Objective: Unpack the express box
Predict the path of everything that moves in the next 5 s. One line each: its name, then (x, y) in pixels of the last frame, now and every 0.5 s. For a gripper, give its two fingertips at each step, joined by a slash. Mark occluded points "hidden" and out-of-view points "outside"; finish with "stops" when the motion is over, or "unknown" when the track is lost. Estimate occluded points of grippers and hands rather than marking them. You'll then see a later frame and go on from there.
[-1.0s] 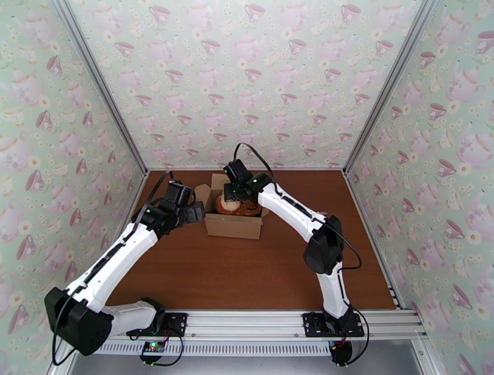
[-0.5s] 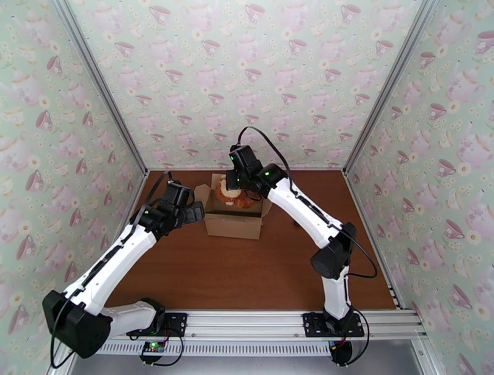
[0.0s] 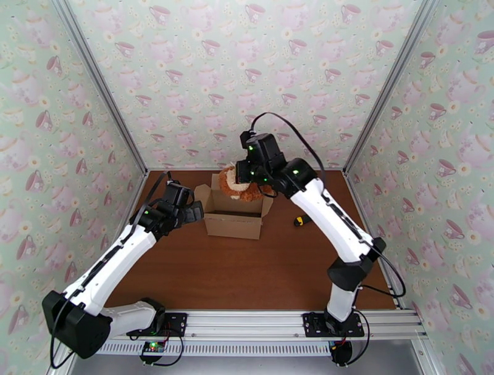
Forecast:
brown plush lion: (245, 183) (262, 191) (265, 219) (267, 248) (259, 262) (247, 261) (243, 258) stops
left gripper: (201, 213)/(198, 211) (200, 211)/(196, 209) (197, 211)/(193, 208) (195, 210)/(190, 207) (194, 213)/(188, 210) (193, 215)/(188, 212) (191, 217)/(186, 213) (188, 217)/(182, 214) (179, 212)/(173, 210) (177, 211)/(166, 210) (181, 215)/(163, 214)
right gripper: (245, 185)/(247, 176) (266, 193)/(266, 181) (266, 221)/(268, 210) (267, 249)/(269, 239) (257, 262)/(261, 253) (244, 262)/(249, 252) (237, 257)/(246, 246) (259, 243)/(277, 231) (289, 226)/(310, 217) (300, 217)/(323, 214) (302, 212)/(328, 214)

